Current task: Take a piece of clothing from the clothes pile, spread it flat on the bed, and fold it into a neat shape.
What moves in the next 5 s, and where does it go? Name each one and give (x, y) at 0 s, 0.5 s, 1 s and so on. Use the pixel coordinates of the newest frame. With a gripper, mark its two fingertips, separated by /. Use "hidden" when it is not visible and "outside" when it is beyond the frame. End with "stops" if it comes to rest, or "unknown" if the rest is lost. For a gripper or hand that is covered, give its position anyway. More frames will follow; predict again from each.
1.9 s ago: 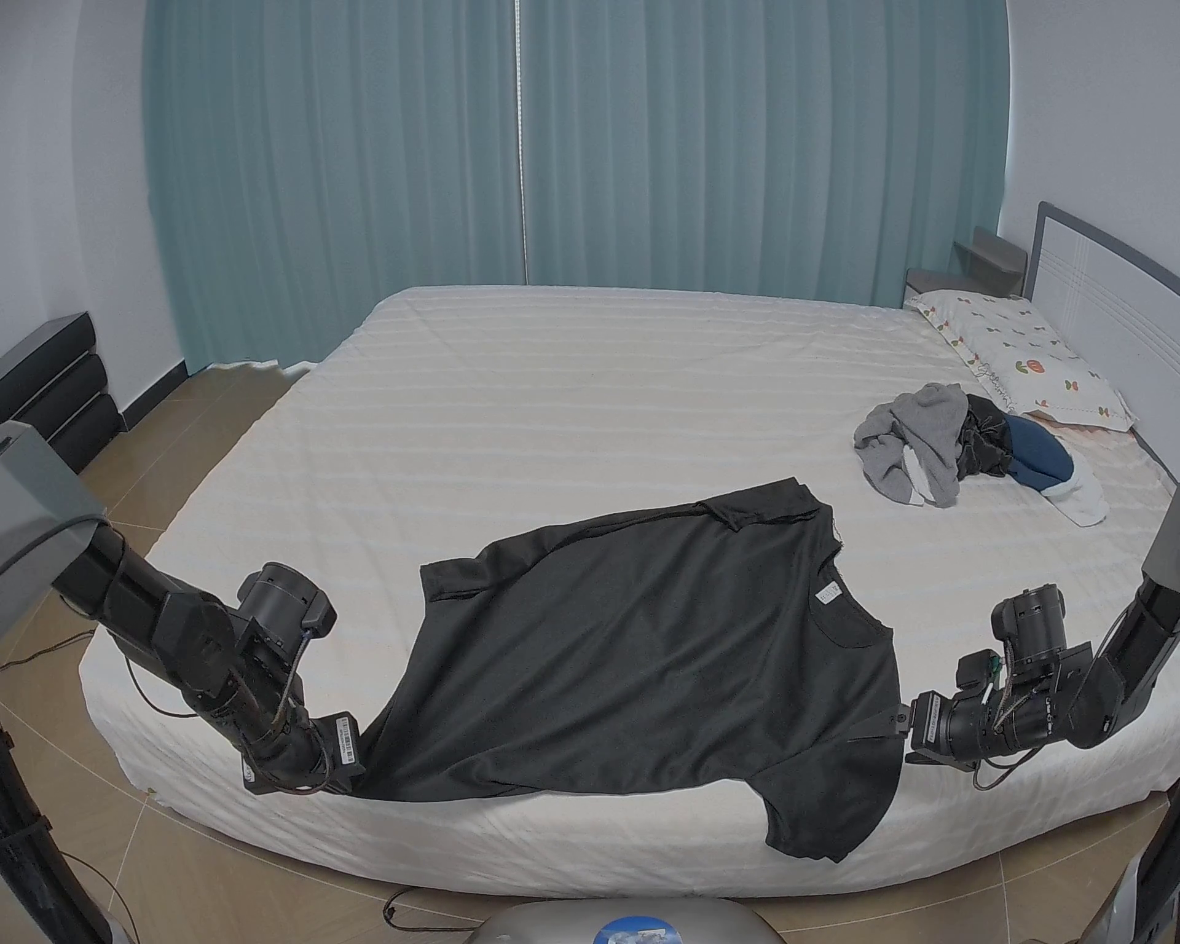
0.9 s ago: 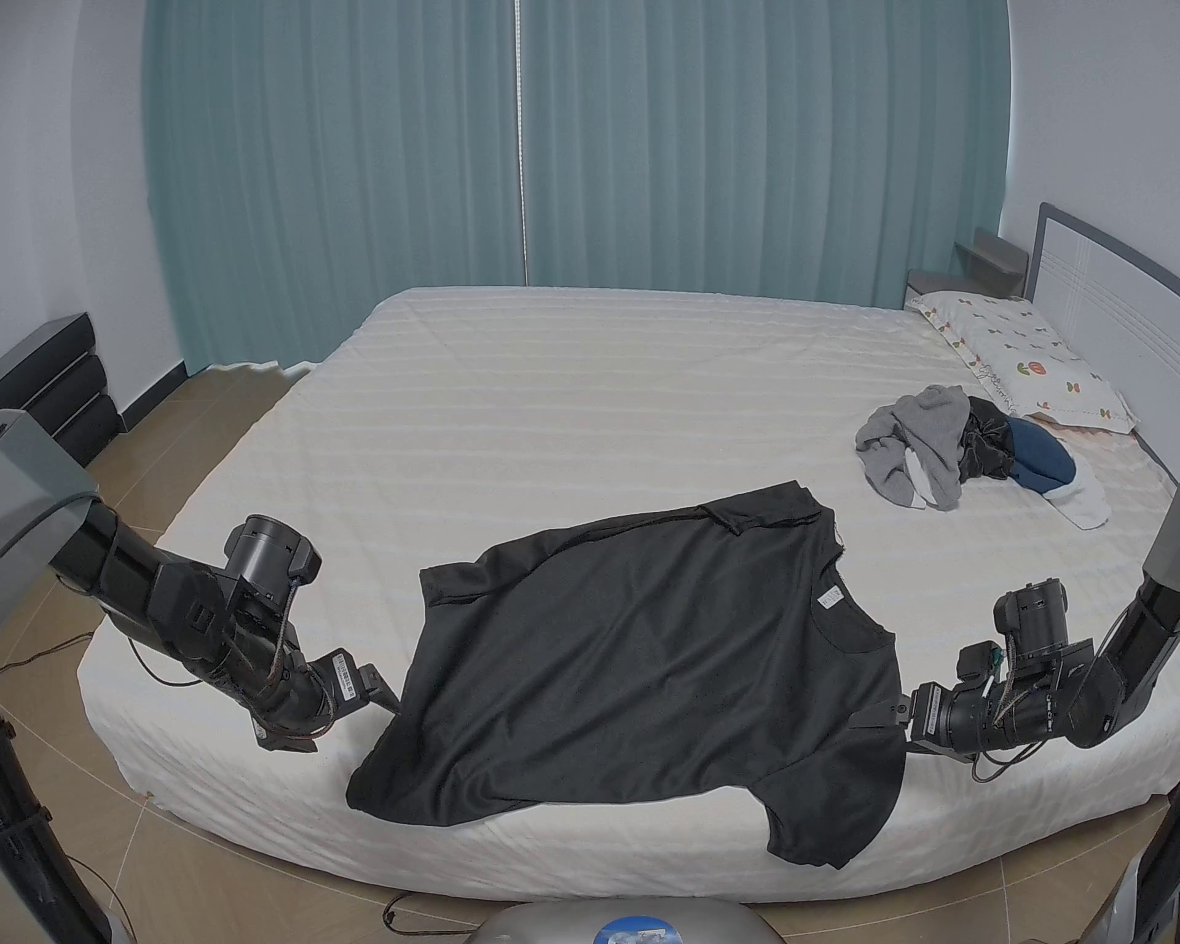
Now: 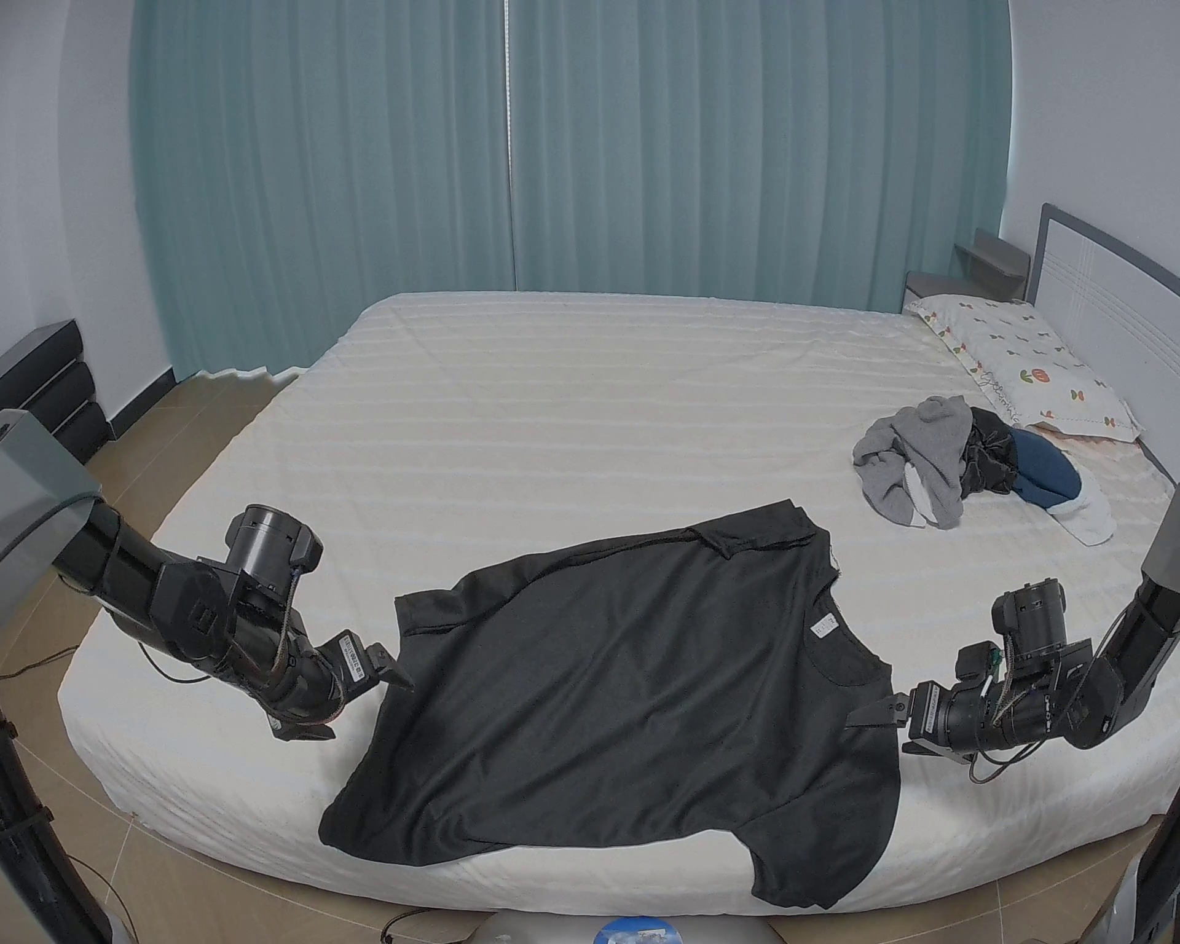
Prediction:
black T-shirt: (636, 701) (619, 710) (619, 710) (618, 708) (611, 697) (606, 687) (601, 677) (599, 672) (597, 667) (596, 653) (597, 673)
robot's left gripper: (333, 731)/(407, 684) (361, 668)/(422, 610) (374, 622)/(426, 575) (388, 592)/(391, 589) (369, 526)/(372, 522) (366, 526)/(369, 523) (329, 493)/(332, 489) (327, 489)/(330, 486) (330, 495)/(332, 491) (338, 490)/(341, 487) (341, 543)/(380, 501)
robot's right gripper: (852, 711)/(906, 738) (841, 680)/(890, 720) (838, 670)/(884, 715) (838, 671)/(884, 716) (836, 615)/(881, 663) (800, 533)/(849, 582) (770, 523)/(823, 563) (754, 515)/(804, 552) (785, 532)/(788, 534) (812, 478)/(815, 480) (785, 492)/(826, 520)

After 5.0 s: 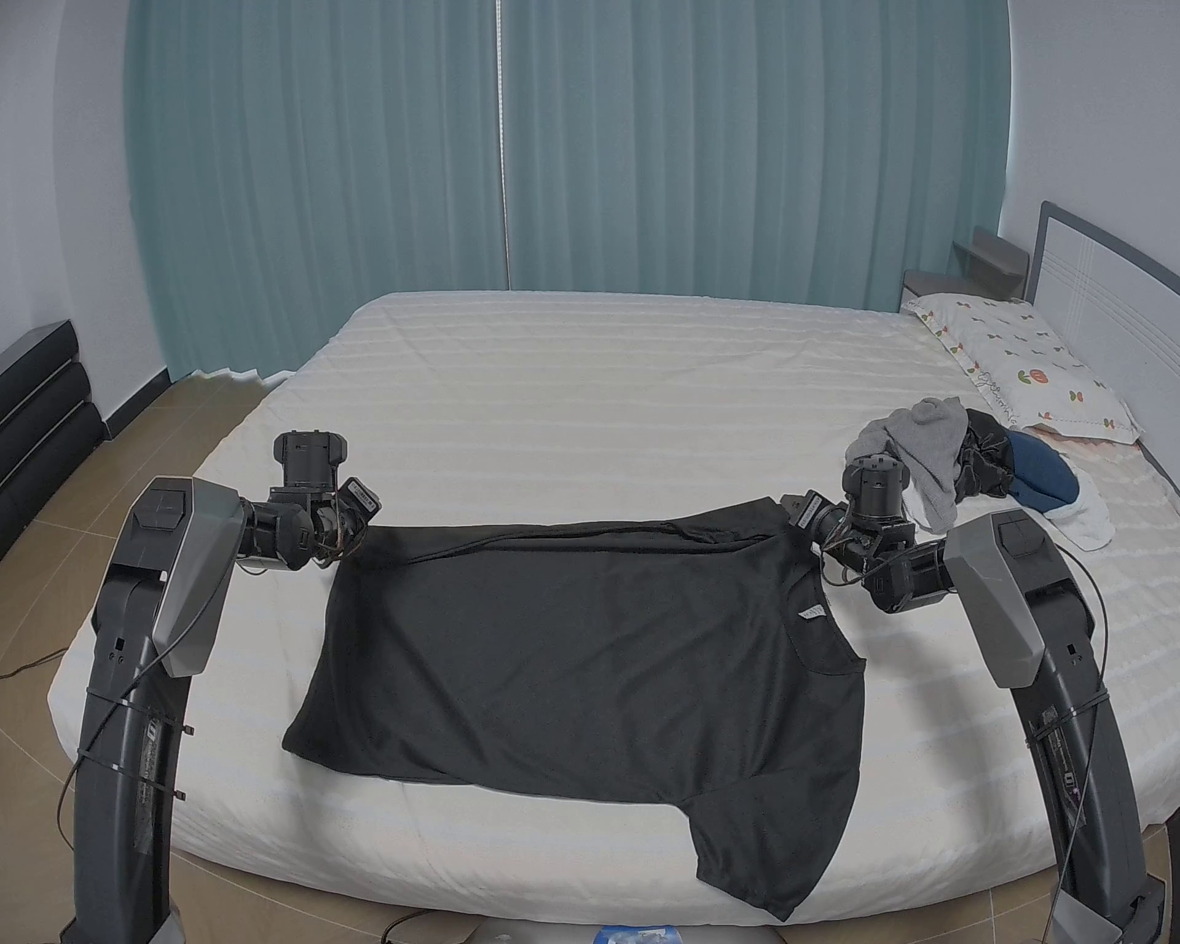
black T-shirt: (597, 673) (597, 673) (597, 673) (596, 652) (600, 643) (631, 642) stops
robot's left gripper: (341, 543)/(380, 501) (321, 561)/(367, 509) (298, 626)/(346, 568) (288, 719)/(332, 658) (281, 727)/(317, 660) (295, 744)/(336, 681) (327, 737)/(380, 682) (360, 717)/(372, 705) (332, 740)/(335, 738) (321, 739)/(324, 737) (322, 740)/(325, 737)
robot's right gripper: (785, 492)/(826, 520) (802, 507)/(848, 548) (821, 577)/(868, 624) (825, 668)/(870, 719) (815, 694)/(863, 743) (812, 699)/(861, 746) (812, 697)/(860, 745) (811, 705)/(862, 747) (816, 761)/(876, 783) (815, 778)/(877, 797) (829, 773)/(891, 791)

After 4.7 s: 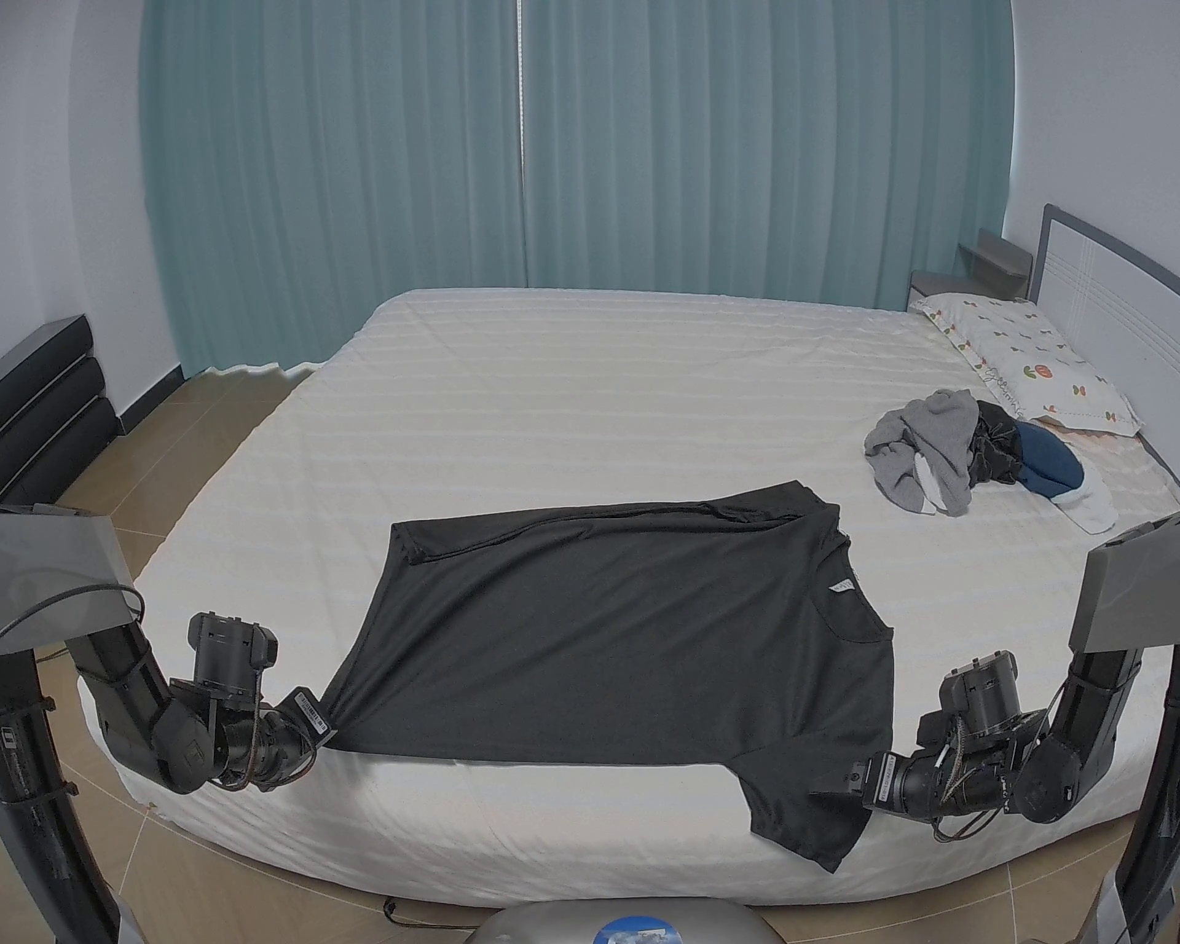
black T-shirt: (636, 649) (636, 649) (636, 649) (639, 654) (641, 667) (639, 674) (638, 677) (647, 677) (662, 688) (665, 708) (666, 715)
robot's left gripper: (321, 740)/(324, 737) (322, 740)/(325, 737) (323, 741)/(326, 738) (322, 747)/(325, 744) (317, 782)/(321, 780) (309, 796)/(335, 783) (283, 779)/(348, 742) (279, 767)/(340, 724) (283, 757)/(341, 709) (293, 701)/(348, 648) (358, 621)/(411, 560)
robot's right gripper: (817, 777)/(879, 796) (826, 769)/(888, 789) (848, 776)/(863, 782) (890, 787)/(893, 787) (916, 802)/(919, 802) (899, 810)/(914, 810) (868, 768)/(930, 783) (864, 731)/(922, 757) (860, 724)/(918, 750) (852, 712)/(908, 744) (849, 716)/(905, 748)

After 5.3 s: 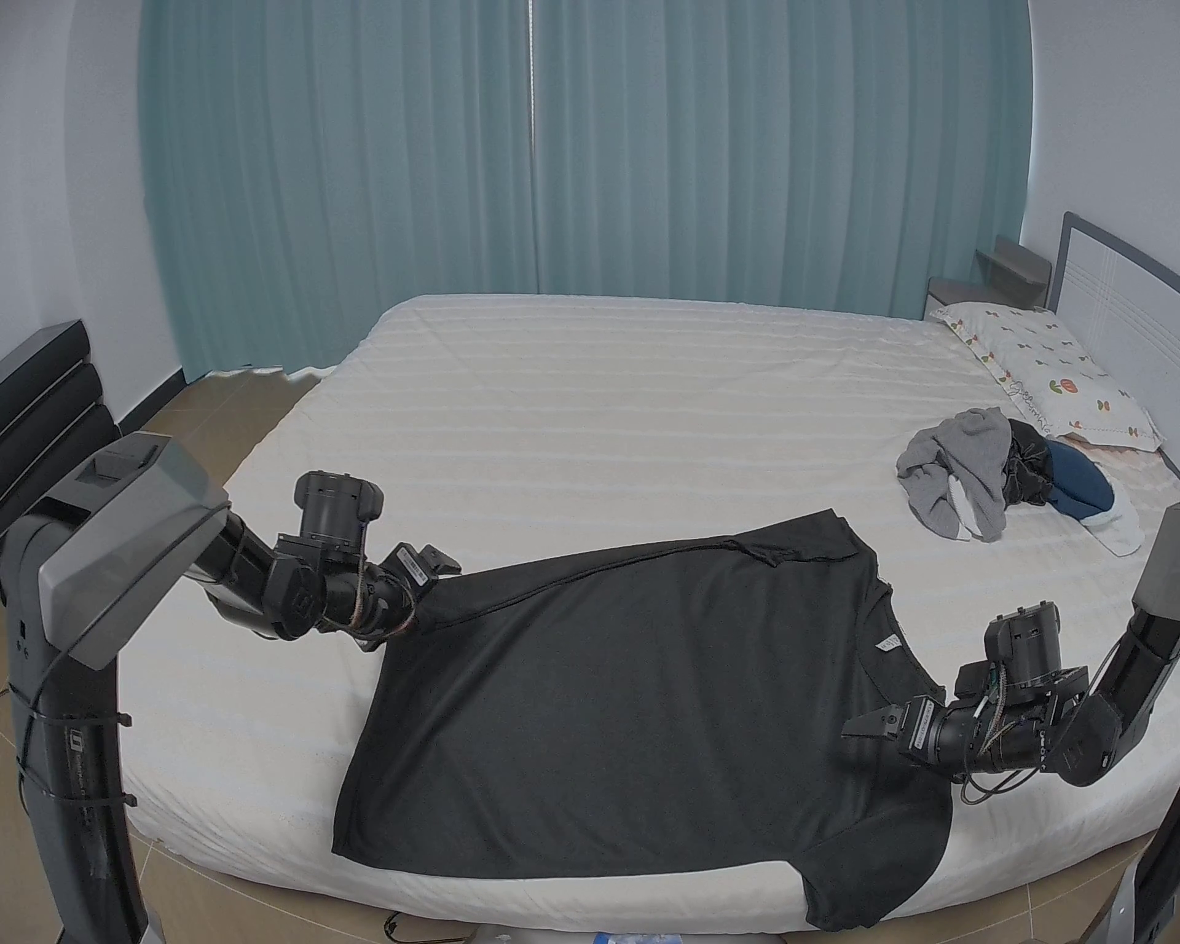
robot's left gripper: (405, 631)/(460, 575) (426, 622)/(480, 569) (388, 527)/(419, 462) (363, 537)/(393, 477) (388, 560)/(427, 508) (406, 548)/(409, 545) (396, 537)/(399, 535) (383, 561)/(416, 527) (367, 570)/(400, 513) (362, 573)/(387, 507) (361, 569)/(386, 502)
robot's right gripper: (847, 721)/(904, 753) (846, 724)/(903, 755) (846, 712)/(901, 743) (844, 707)/(897, 741) (835, 710)/(888, 744) (837, 701)/(889, 737) (841, 677)/(888, 720) (825, 592)/(869, 646) (772, 521)/(821, 574) (758, 513)/(807, 563) (755, 514)/(802, 558)

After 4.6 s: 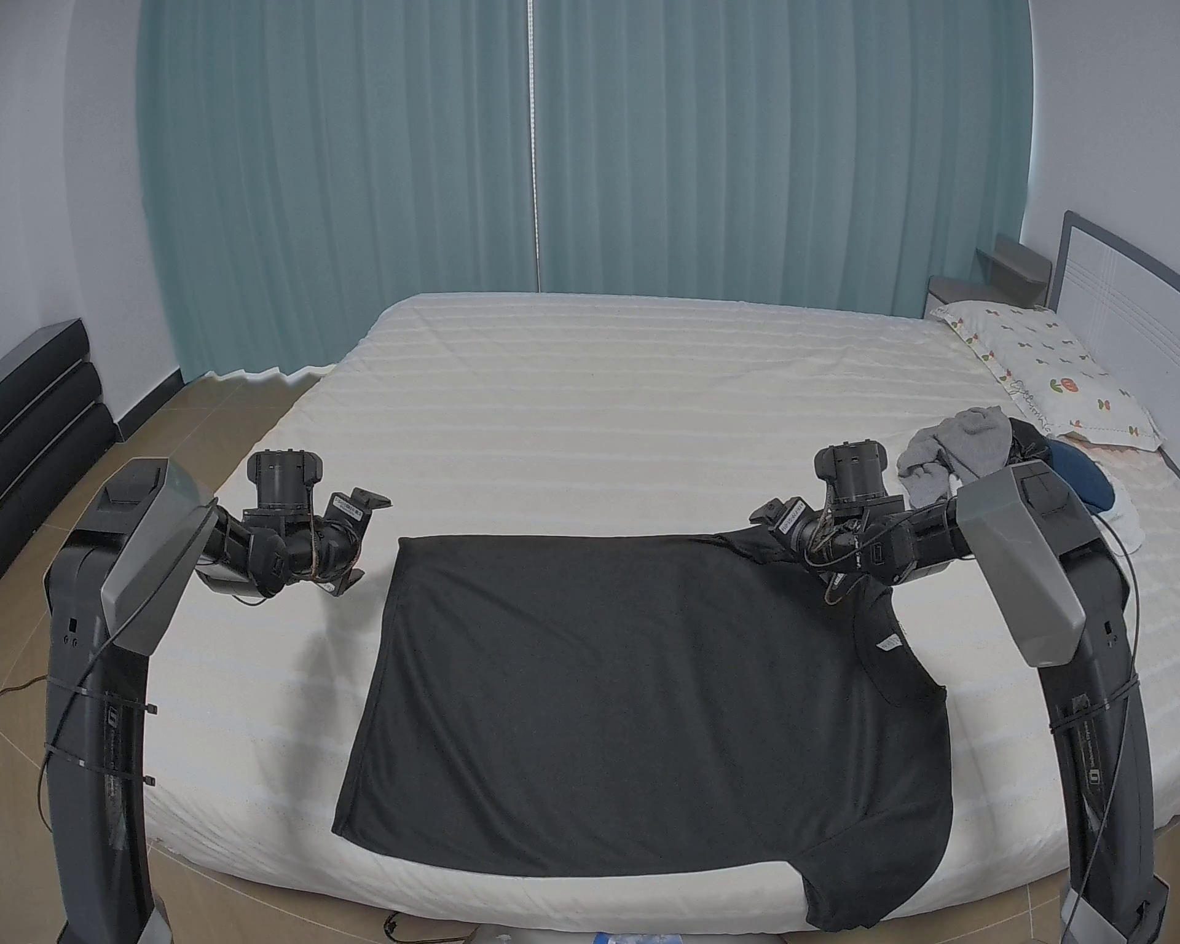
black T-shirt: (653, 706) (653, 706) (653, 704) (653, 704) (653, 704) (653, 704) (653, 704) (651, 679) (648, 660) (623, 658) (621, 664)
robot's left gripper: (361, 572)/(386, 506) (361, 569)/(386, 502) (360, 569)/(386, 502) (361, 569)/(386, 502) (361, 569)/(386, 502) (358, 574)/(388, 509) (350, 616)/(385, 548) (337, 709)/(376, 643) (342, 732)/(384, 667) (327, 734)/(373, 676) (278, 776)/(333, 736)
robot's right gripper: (757, 510)/(805, 559) (759, 515)/(806, 557) (768, 449)/(809, 485) (790, 448)/(830, 486) (815, 412)/(843, 463) (830, 451)/(862, 502) (841, 518)/(878, 568) (871, 606)/(907, 654) (865, 641)/(900, 688) (862, 658)/(899, 703) (856, 665)/(894, 709)

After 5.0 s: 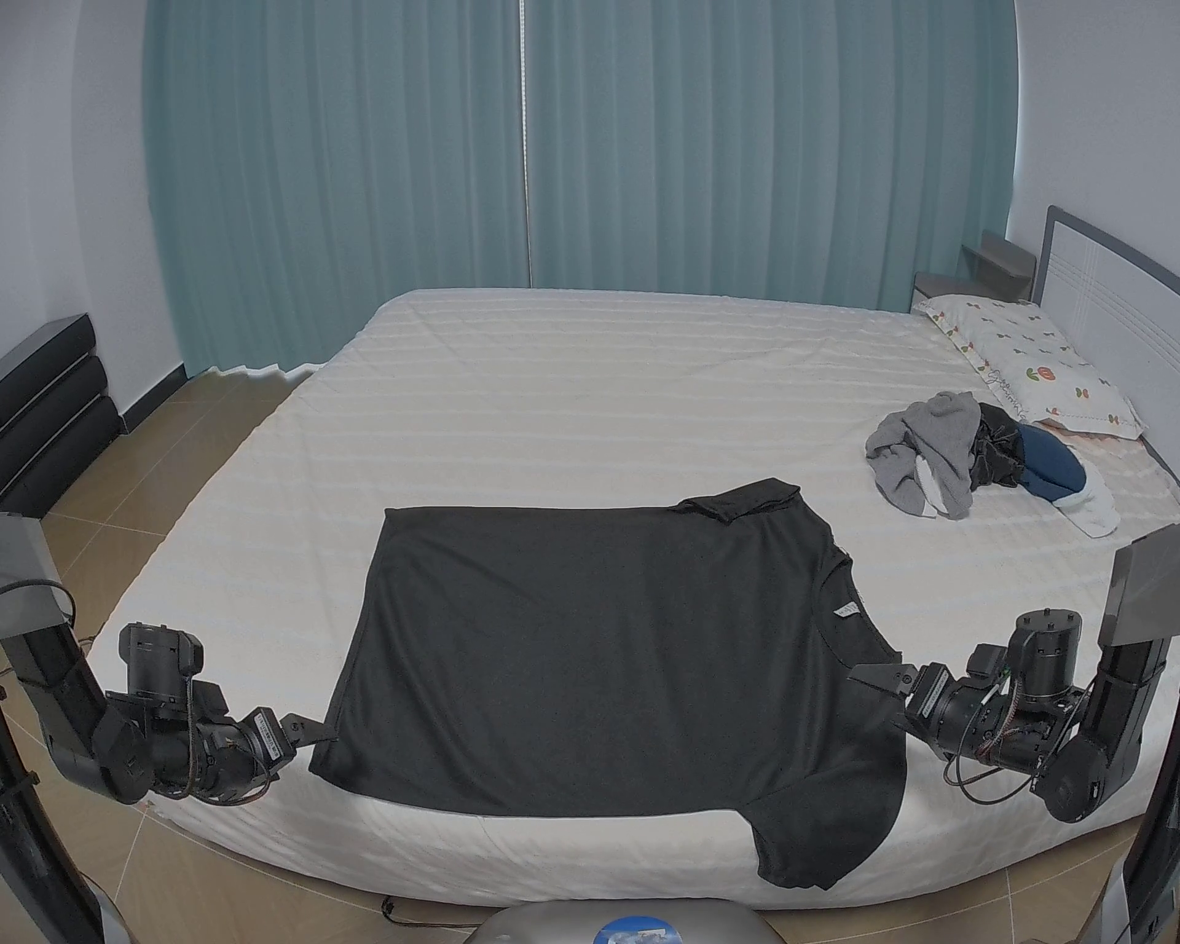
robot's left gripper: (278, 776)/(333, 736) (307, 764)/(364, 724) (319, 765)/(376, 731) (326, 768)/(330, 765) (318, 754)/(321, 751) stops
robot's right gripper: (856, 665)/(894, 709) (852, 664)/(890, 708) (852, 662)/(891, 706) (863, 678)/(906, 714) (870, 708)/(920, 736) (874, 718)/(897, 731) (882, 679)/(884, 681) (864, 667)/(908, 699) (854, 736)/(902, 755) (835, 748)/(883, 764) (880, 761)/(882, 762)

